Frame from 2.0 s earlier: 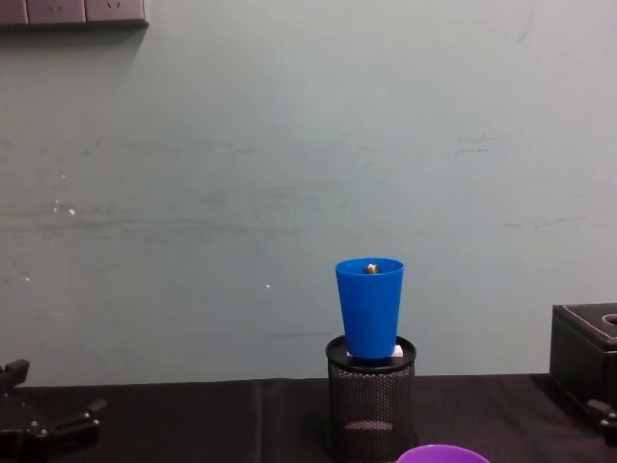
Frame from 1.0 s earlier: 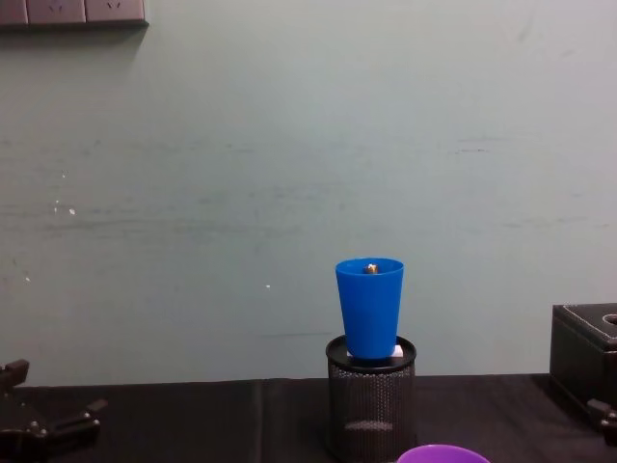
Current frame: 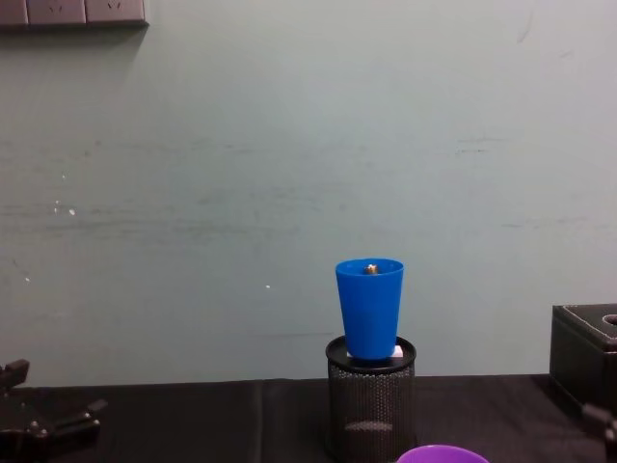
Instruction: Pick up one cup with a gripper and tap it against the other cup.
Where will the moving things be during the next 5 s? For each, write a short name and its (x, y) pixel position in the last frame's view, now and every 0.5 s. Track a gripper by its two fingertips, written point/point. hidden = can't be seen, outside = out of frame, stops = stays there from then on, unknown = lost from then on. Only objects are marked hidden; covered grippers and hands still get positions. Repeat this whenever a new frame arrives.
purple plastic cup: (440, 461) (440, 461) (440, 461) (440, 461) (440, 461) (439, 461) (435, 461) (427, 400) (420, 344) (417, 336) (417, 337)
robot's right gripper: (587, 415)/outside outside outside outside/(468, 460) outside/(459, 454) outside/(456, 457) outside/(449, 456) (392, 379)/(432, 343) (384, 313)/(426, 284) stops

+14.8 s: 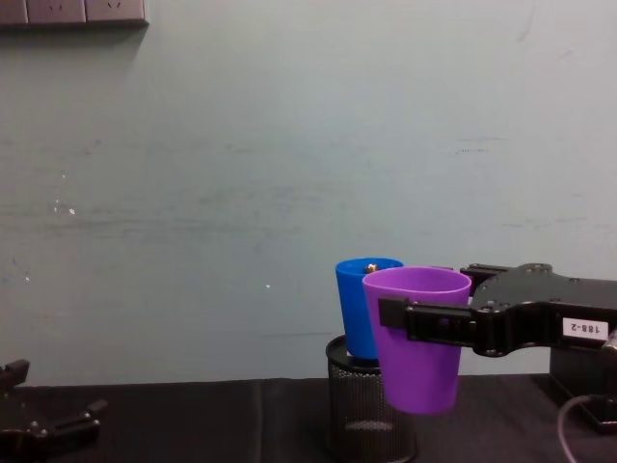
purple plastic cup: (417, 338) (417, 338) (417, 338) (417, 338) (417, 338) (412, 359) (401, 354) (387, 326) (376, 303) (373, 289) (373, 278)
robot's right gripper: (383, 311)/(425, 282) (383, 311)/(425, 283) (383, 311)/(425, 283) (383, 311)/(425, 283) (383, 311)/(425, 283) (380, 328)/(421, 299) (369, 332)/(415, 309) (355, 302)/(400, 281) (344, 280)/(388, 259) (341, 268)/(384, 248) (344, 254)/(386, 236)

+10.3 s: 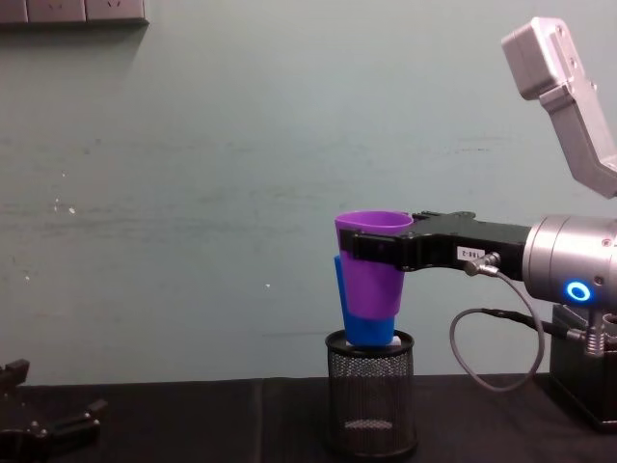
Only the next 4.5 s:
purple plastic cup: (373, 262) (373, 262) (373, 262) (373, 262) (373, 262) (375, 278) (391, 315) (416, 408) (432, 461) (427, 461)
robot's right gripper: (345, 239)/(387, 223) (345, 239)/(387, 223) (345, 239)/(388, 223) (345, 239)/(388, 223) (345, 239)/(387, 223) (344, 255)/(388, 235) (352, 279)/(401, 250) (377, 397)/(428, 358) (405, 461)/(457, 424) outside/(445, 430)

